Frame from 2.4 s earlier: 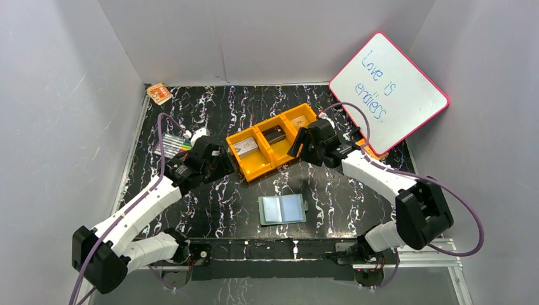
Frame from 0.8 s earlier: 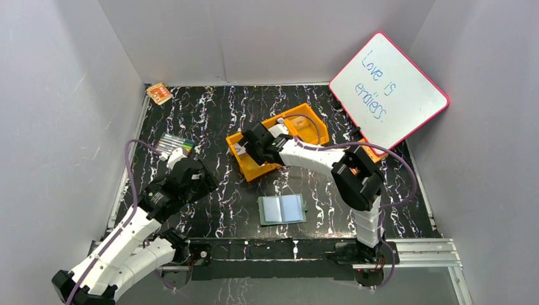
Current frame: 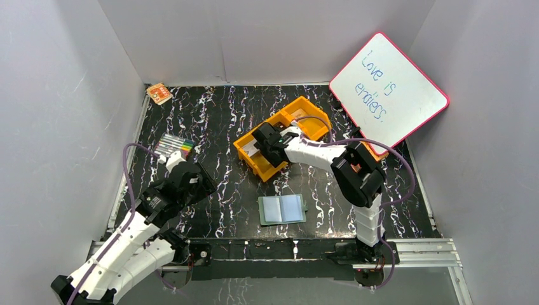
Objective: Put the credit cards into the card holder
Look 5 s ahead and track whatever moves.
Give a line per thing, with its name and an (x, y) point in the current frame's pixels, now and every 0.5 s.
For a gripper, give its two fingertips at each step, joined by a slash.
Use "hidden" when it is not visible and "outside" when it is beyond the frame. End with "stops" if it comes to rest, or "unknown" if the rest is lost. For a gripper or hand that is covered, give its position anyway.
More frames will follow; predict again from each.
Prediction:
orange three-compartment bin: (282, 138) (284, 137) (284, 137) (284, 136) (285, 130) (285, 126) stops
silver credit card: (253, 147) (256, 148) (256, 148) (257, 148) (260, 144) (262, 140) stops
robot's left gripper: (201, 191)/(215, 183) (205, 190)/(220, 182) (213, 189)/(228, 180) (215, 193)/(229, 185) stops
robot's right gripper: (261, 147)/(271, 159) (278, 129)/(292, 139) (282, 151)/(297, 158) (282, 161)/(295, 167) (289, 147)/(298, 151) (281, 135)/(294, 140) (268, 139)/(280, 146) (263, 139)/(276, 147) (264, 142)/(274, 149) (265, 143)/(269, 146) (268, 144)/(269, 145)

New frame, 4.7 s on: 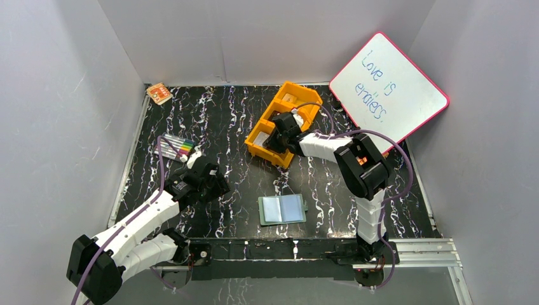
silver credit card: (262, 140) (263, 139) (264, 138) (265, 137) (267, 137) (275, 137) (290, 139) (294, 151) (300, 178) (300, 189) (297, 195)
robot's left gripper: (215, 196)/(229, 188) (215, 196)/(229, 188) (215, 196)/(230, 188) (215, 196)/(230, 188) (215, 196)/(230, 188) (215, 194)/(229, 186) (217, 191)/(231, 183) (231, 194)/(246, 186) (247, 202)/(265, 196) (250, 204)/(267, 199) (255, 200)/(269, 196)
robot's right gripper: (266, 144)/(269, 146) (268, 143)/(268, 143) (268, 140)/(268, 140) (270, 139)/(270, 139) (271, 136)/(271, 136) (289, 130)/(289, 130) (300, 139)/(300, 139) (301, 153)/(301, 153) (307, 183)/(307, 183) (302, 189)/(302, 189) (303, 190)/(303, 190)

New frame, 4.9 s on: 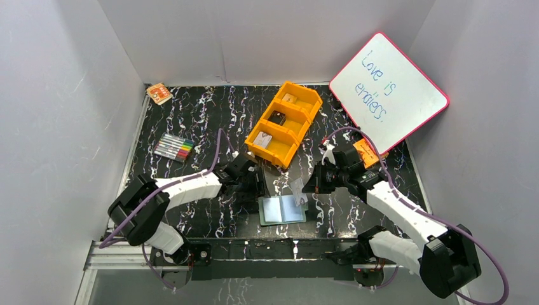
silver credit card: (298, 192) (294, 199) (291, 204) (289, 207) (288, 209) (286, 209) (284, 209) (283, 208) stops
robot's left gripper: (255, 199)/(269, 196) (260, 195)/(268, 193) (253, 192)/(265, 189) (262, 197)/(270, 195) (260, 204)/(266, 203) (259, 205)/(264, 204) (259, 205)/(264, 204) (257, 206)/(262, 205) stops
robot's right gripper: (303, 190)/(303, 190) (296, 195)/(296, 195) (294, 200)/(294, 200) (292, 203)/(292, 203) (293, 207)/(293, 207) (291, 207)/(291, 207) (289, 206)/(289, 206) stops

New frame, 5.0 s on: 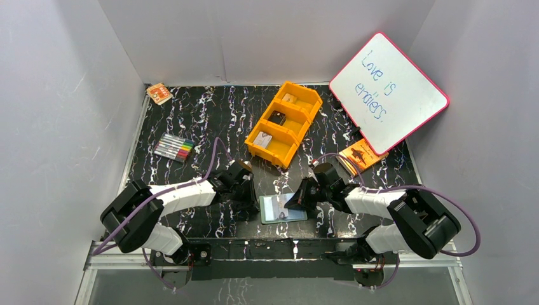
robot's left gripper: (256, 208)/(259, 208) (257, 208)/(260, 208) (257, 209)/(260, 208) (258, 209)/(261, 208) (258, 209)/(260, 208) (250, 208)/(253, 208) (225, 186)/(244, 182) (209, 195)/(228, 188) stops
robot's right gripper: (286, 206)/(286, 206) (284, 207)/(284, 207) (279, 207)/(279, 207) (278, 207)/(281, 208) (278, 201)/(286, 205) (286, 187)/(295, 188) (282, 144)/(300, 141) (271, 136)/(282, 139) (267, 141)/(278, 146) (264, 139)/(273, 146) (264, 142)/(271, 146)

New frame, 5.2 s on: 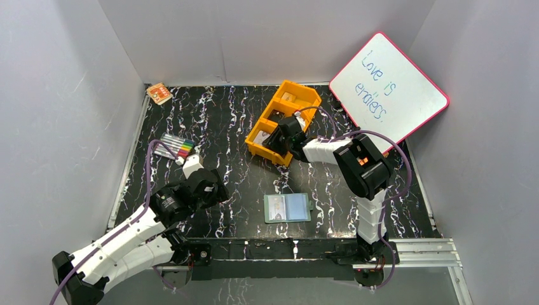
silver credit card: (263, 138) (263, 138) (264, 139) (266, 139) (267, 140) (269, 140) (271, 140) (273, 138) (276, 134) (284, 130) (283, 136)
silver credit card: hidden hidden hidden hidden hidden hidden (270, 141) (271, 139) (274, 135) (282, 131) (281, 137)
robot's right gripper: (265, 142)/(270, 146) (267, 143)/(267, 143) (269, 141)/(269, 141) (270, 144)/(271, 145) (271, 144)/(272, 145) (274, 144)/(274, 144) (277, 143)/(277, 143) (277, 139)/(277, 139) (278, 137)/(278, 137) (286, 128)/(286, 128) (289, 139)/(289, 139)

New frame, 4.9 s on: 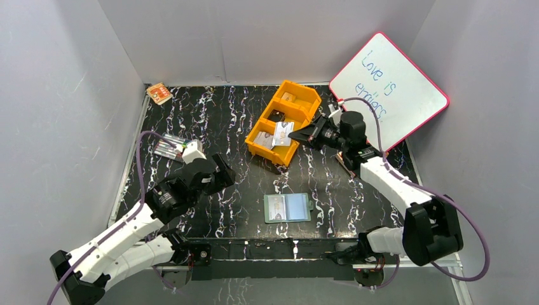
silver credit card: (283, 134) (283, 151) (284, 156) (284, 156) (284, 156) (284, 156) (285, 158) (296, 158) (301, 163) stops
silver credit card: (281, 135) (281, 152) (280, 158) (280, 158) (280, 158) (279, 157) (269, 152) (255, 135) (261, 128) stops
robot's left gripper: (216, 180)/(235, 172) (245, 158)/(259, 153) (259, 154)/(270, 152) (262, 157)/(271, 155) (269, 156)/(275, 155) (272, 154)/(273, 154) (259, 149)/(260, 148) (250, 132)/(252, 132) (259, 124)/(260, 123) stops
robot's right gripper: (289, 135)/(289, 135) (290, 151)/(290, 151) (290, 155)/(290, 155) (291, 155)/(291, 155) (291, 154)/(291, 154) (291, 155)/(291, 155) (292, 158)/(292, 158) (303, 159)/(303, 159) (308, 163)/(308, 163) stops

